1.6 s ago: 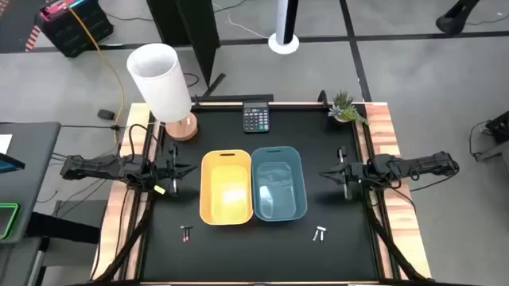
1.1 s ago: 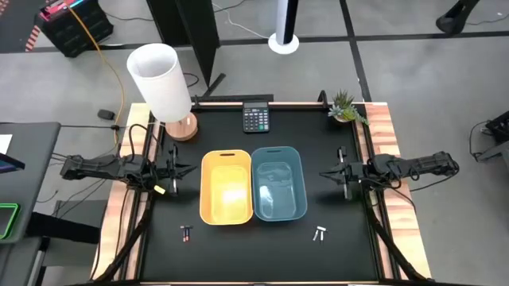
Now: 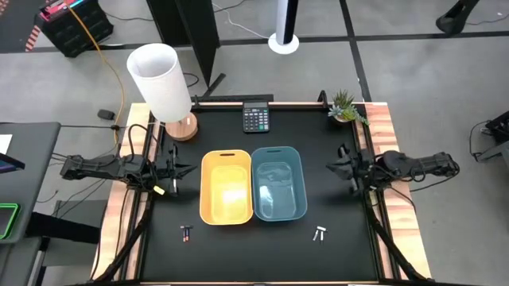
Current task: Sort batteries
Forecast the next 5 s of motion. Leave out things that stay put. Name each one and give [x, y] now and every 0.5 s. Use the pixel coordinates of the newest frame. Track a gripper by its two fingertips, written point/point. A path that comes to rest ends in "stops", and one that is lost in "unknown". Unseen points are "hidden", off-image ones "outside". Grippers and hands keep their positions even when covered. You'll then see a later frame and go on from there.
white battery: [321, 229] [321, 229] [321, 229] [321, 229] [321, 229] hidden hidden hidden hidden [321, 226] [324, 214]
left gripper: [197, 166]/[197, 167] [199, 171]/[199, 172] [202, 174]/[202, 176] stops
right gripper: [325, 165]/[325, 167] [326, 181]/[326, 183] [329, 200]/[331, 204] [330, 219]/[333, 226] [322, 228]/[325, 236] [320, 226]/[323, 233] [320, 226]/[322, 232] [321, 226]/[322, 231] [321, 227]/[322, 230] [321, 225]/[322, 229] [324, 213]/[326, 217]

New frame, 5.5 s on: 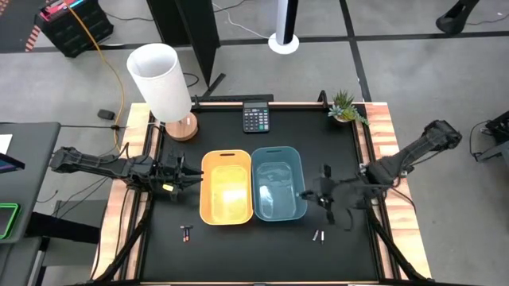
white battery: [299, 195] [280, 197] [278, 191] [278, 191] [278, 191] [278, 191] [278, 191] [278, 191] [278, 191] [278, 191] hidden
right gripper: [299, 193]/[300, 197] [282, 195]/[283, 198] [310, 204]/[312, 217] [316, 216]/[315, 229] [320, 230]/[317, 240] [321, 231]/[318, 239] [323, 233]/[319, 238] [324, 234]/[320, 237] [321, 234]/[317, 237] [303, 227]/[300, 230] [267, 198]/[266, 204]

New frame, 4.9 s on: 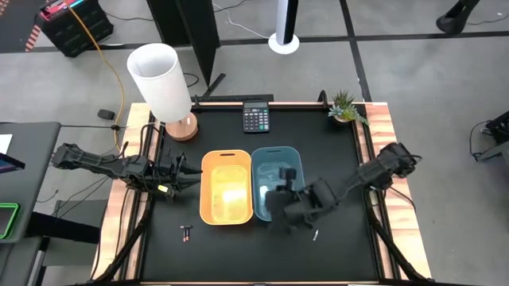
white battery: hidden hidden [278, 191] [278, 191] [278, 191] [278, 191] [278, 191] [278, 191] hidden hidden [282, 177]
white battery: [316, 235] [316, 235] [316, 235] hidden hidden hidden hidden hidden hidden hidden [269, 197]
right gripper: [266, 200]/[265, 204] [270, 191]/[269, 203] [312, 222]/[308, 235] [316, 229]/[309, 237] [318, 233]/[311, 237] [318, 234]/[313, 237] [317, 234]/[314, 237] [314, 244]/[311, 246] [297, 228]/[293, 231] [276, 205]/[272, 208] [279, 193]/[271, 201]

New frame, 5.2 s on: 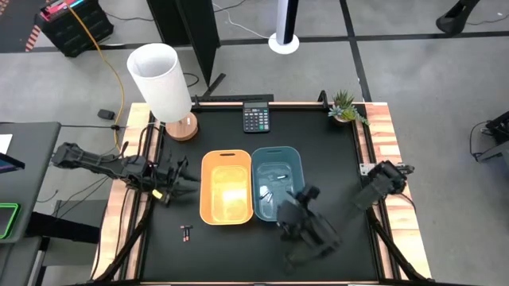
white battery: [282, 177] [281, 173] stops
left gripper: [201, 180]/[198, 191] [203, 181]/[200, 192] [205, 180]/[203, 191] [192, 207]/[186, 213] [185, 220]/[179, 228] [185, 221]/[181, 229] [186, 222]/[182, 230] stops
right gripper: [287, 191]/[276, 202] [299, 212]/[292, 229] [310, 226]/[306, 244] [315, 227]/[311, 245] [316, 229]/[313, 249] [316, 229]/[312, 248] [315, 228]/[312, 247] stops

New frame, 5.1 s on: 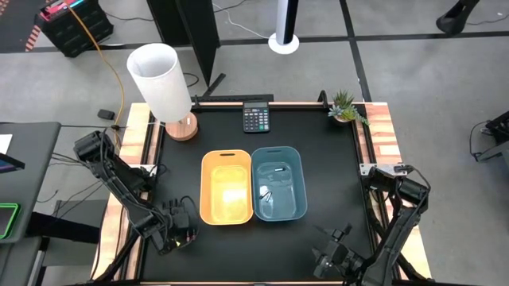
black battery: hidden hidden [213, 191] [221, 197] [226, 201] [225, 205] [224, 210] [223, 215] stops
black battery: [193, 234] [197, 234] [202, 234] [207, 233] [212, 232] [217, 232] [222, 231] [226, 231] stops
left gripper: [188, 224]/[186, 228] [182, 212]/[181, 216] [214, 190]/[213, 194] [197, 208]/[193, 212] [185, 224]/[178, 230] [191, 231]/[183, 236] [192, 232]/[185, 237] [191, 234]/[187, 236] [190, 234]/[186, 236] [187, 223]/[183, 226] [201, 206]/[201, 212]

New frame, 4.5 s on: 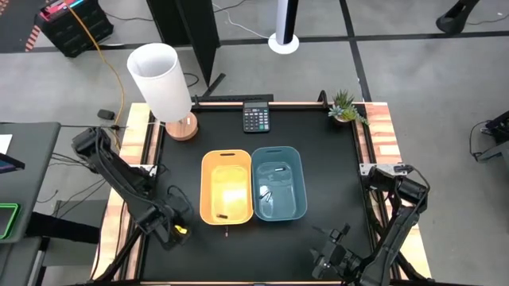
left gripper: [187, 223]/[183, 226] [201, 206]/[201, 212] [215, 189]/[219, 197] [222, 212]/[227, 224] [220, 226]/[230, 231] [218, 236]/[229, 239] [219, 246]/[228, 248] [222, 248]/[231, 249] [224, 246]/[234, 248] [225, 245]/[234, 247] [224, 241]/[234, 244]
right gripper: [311, 226]/[307, 245] [311, 226]/[307, 245] [311, 226]/[307, 245] [311, 226]/[307, 244] [310, 224]/[306, 243] [307, 222]/[303, 242] [307, 226]/[301, 243] [307, 229]/[299, 244] stops

